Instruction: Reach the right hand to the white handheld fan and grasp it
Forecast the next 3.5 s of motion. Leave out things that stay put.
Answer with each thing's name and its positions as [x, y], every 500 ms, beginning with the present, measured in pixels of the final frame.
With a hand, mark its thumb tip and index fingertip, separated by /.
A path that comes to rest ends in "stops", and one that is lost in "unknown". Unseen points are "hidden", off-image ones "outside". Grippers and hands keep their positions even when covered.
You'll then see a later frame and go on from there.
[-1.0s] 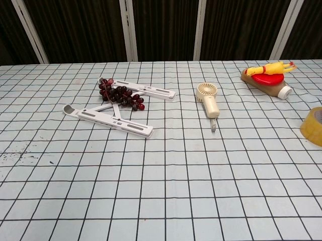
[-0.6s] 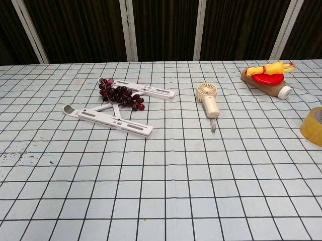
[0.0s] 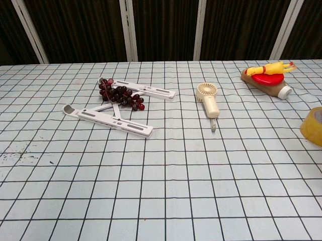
right robot hand: outside [250, 93]/[227, 74] [224, 108]/[207, 92] [224, 113]/[208, 97] [225, 112]/[209, 97] [225, 111]/[210, 96] [225, 115]/[210, 98] [225, 117]/[211, 99]

